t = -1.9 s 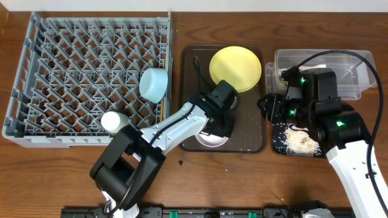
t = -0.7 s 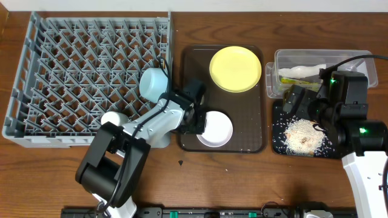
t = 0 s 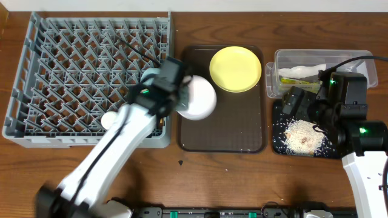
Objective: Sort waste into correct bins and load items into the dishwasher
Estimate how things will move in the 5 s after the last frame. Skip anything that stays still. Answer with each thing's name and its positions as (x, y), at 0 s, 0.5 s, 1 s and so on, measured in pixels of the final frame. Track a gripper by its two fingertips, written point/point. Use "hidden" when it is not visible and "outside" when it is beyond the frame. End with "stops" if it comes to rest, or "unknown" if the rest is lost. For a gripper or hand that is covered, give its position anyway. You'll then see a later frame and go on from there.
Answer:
pale pink bowl: (196, 97) (115, 64) (93, 72) (95, 73) (105, 75) (112, 81) (115, 85) stops
robot's left gripper: (173, 94)/(174, 94) (98, 67)/(99, 66) (76, 72)/(76, 72) (81, 75)/(82, 75) (92, 73)/(96, 74) (110, 74)/(121, 78) (173, 66)/(191, 69) (211, 81)/(224, 81) (217, 94)/(225, 94) (221, 78)/(230, 77) (221, 73)/(227, 73)

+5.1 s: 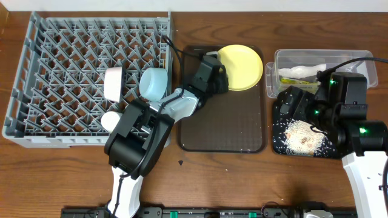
pale pink bowl: (114, 84) (114, 84) (114, 84) (114, 84) (114, 84) (114, 84) (116, 85) (120, 85) (122, 86) hidden hidden
yellow plate: (237, 67) (219, 80) (215, 82) (217, 82) (224, 87) (233, 94) (212, 94) (183, 100) (178, 116) (211, 132) (233, 142)
robot's left gripper: (220, 79)/(227, 78) (210, 94)/(219, 93) (194, 100)/(208, 97) (198, 102)/(207, 98) (204, 106)/(205, 106) (205, 88)/(206, 88) (193, 77)/(194, 77) (126, 64)/(127, 64) (72, 78)/(74, 76) (139, 91)/(149, 87) (181, 122)/(193, 121)

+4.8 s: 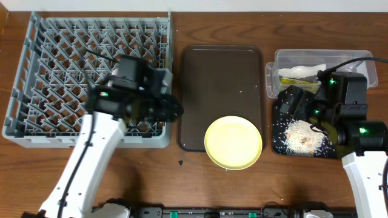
yellow plate: (233, 142) (234, 142) (236, 143) (238, 143) (191, 97) (92, 68) (72, 72) (73, 78) (80, 83) (83, 85) (83, 85)
robot's left gripper: (172, 113)/(184, 113) (195, 136)/(207, 134) (201, 143)/(214, 141) (214, 145)/(215, 145) (175, 103)/(176, 103) (69, 94)/(70, 93) (44, 89)/(45, 88) (57, 87)/(61, 85) (70, 84)/(99, 74) (103, 104)/(134, 100) (100, 105)/(132, 100)

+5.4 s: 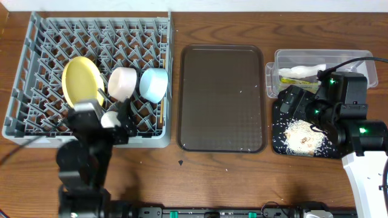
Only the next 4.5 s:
robot's left gripper: (96, 104)/(128, 101) (106, 125)/(135, 123) stops
robot's right gripper: (280, 95)/(309, 107) (280, 95)/(309, 107) (280, 95)/(309, 107) (280, 95)/(309, 107) (283, 111)/(317, 107) (281, 125)/(315, 122) stops

